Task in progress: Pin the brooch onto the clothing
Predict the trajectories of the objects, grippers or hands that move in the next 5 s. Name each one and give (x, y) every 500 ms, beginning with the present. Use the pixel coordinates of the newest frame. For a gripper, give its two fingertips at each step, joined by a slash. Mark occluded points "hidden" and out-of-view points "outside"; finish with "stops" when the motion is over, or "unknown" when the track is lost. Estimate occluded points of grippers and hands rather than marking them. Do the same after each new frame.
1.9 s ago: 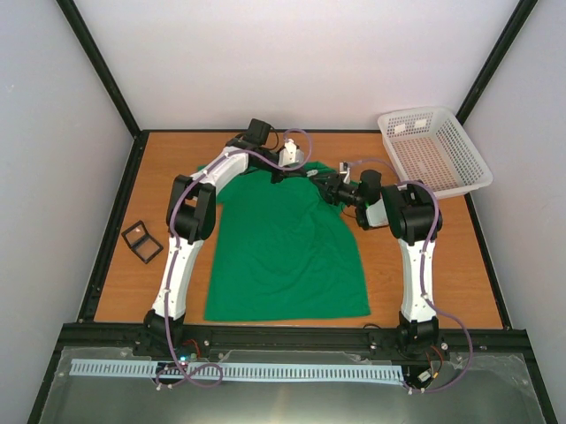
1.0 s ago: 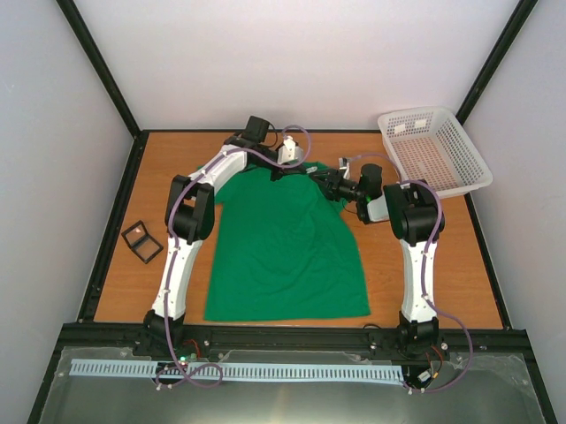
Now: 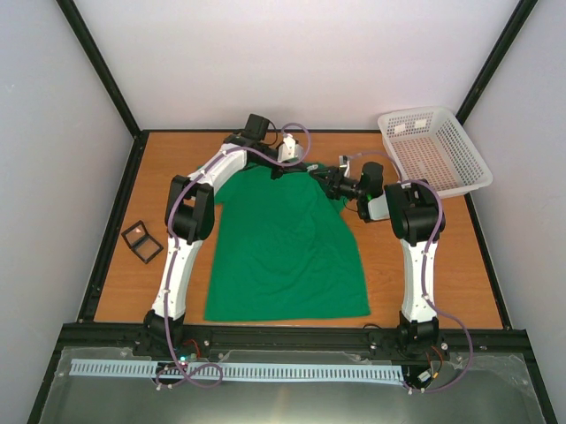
round brooch: (312, 168) (312, 167) (310, 169) (310, 168) (310, 166) (310, 166) (311, 172) (320, 186) (309, 183) (304, 183) (303, 185)
robot's left gripper: (307, 172)/(307, 172) (307, 172)/(307, 172) (305, 172)/(305, 172) (305, 172)/(305, 172) (305, 172)/(305, 172) (305, 170)/(305, 170) (306, 171)/(306, 171) (313, 186)/(313, 186) (301, 182)/(301, 182) (297, 185)/(297, 185) (296, 186)/(296, 186)
robot's right gripper: (310, 173)/(312, 181) (309, 172)/(312, 181) (307, 174)/(311, 183) (307, 172)/(311, 183) (308, 171)/(310, 180) (308, 169)/(310, 180) (313, 167)/(315, 179) (322, 161)/(325, 171) (318, 170)/(328, 170) (309, 187)/(317, 184) (304, 192)/(310, 191)

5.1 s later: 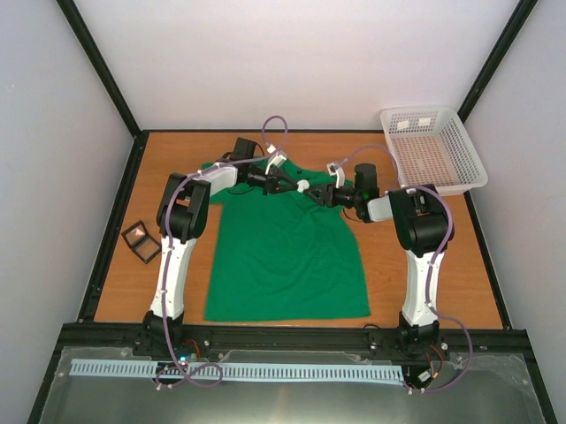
robot's right gripper: (304, 193)/(310, 191) (303, 191)/(308, 189) (303, 188)/(308, 188) (299, 186)/(305, 186) (298, 187)/(303, 187) (297, 183)/(301, 185) (296, 188)/(299, 189) (298, 186)/(299, 188) (300, 184)/(301, 186) stops

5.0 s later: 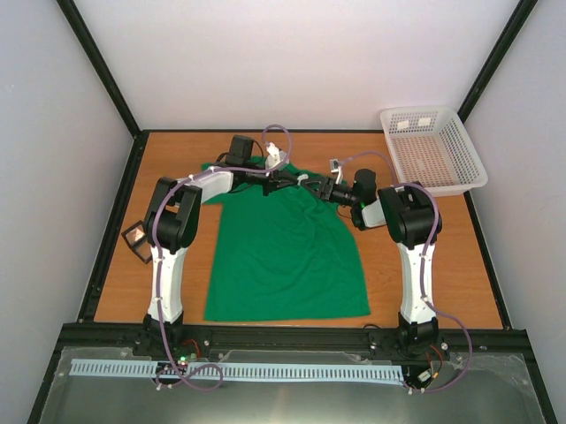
round brooch: (302, 179) (303, 179) (304, 181) (306, 188) (307, 193) (313, 196) (315, 184) (306, 172) stops
green T-shirt: (283, 241) (283, 241) (283, 241) (283, 241) (283, 241) (283, 241) (284, 231) (279, 220) stops
robot's left gripper: (298, 183)/(298, 183) (299, 183)/(299, 183) (299, 184)/(299, 184) (299, 190)/(299, 190) (295, 185)/(300, 201) (253, 151)/(264, 155) (244, 164)/(255, 164) (222, 157)/(233, 155) (213, 126)/(232, 129) (149, 154)/(191, 183) (116, 189)/(165, 218)
robot's right gripper: (301, 183)/(305, 185) (302, 182)/(307, 185) (309, 192)/(315, 195) (337, 178)/(349, 180) (332, 181)/(338, 181) (338, 185)/(343, 184) (352, 163)/(358, 163) (352, 155)/(357, 154) (351, 144)/(379, 141) (390, 173)/(431, 164) (416, 205)/(455, 198)

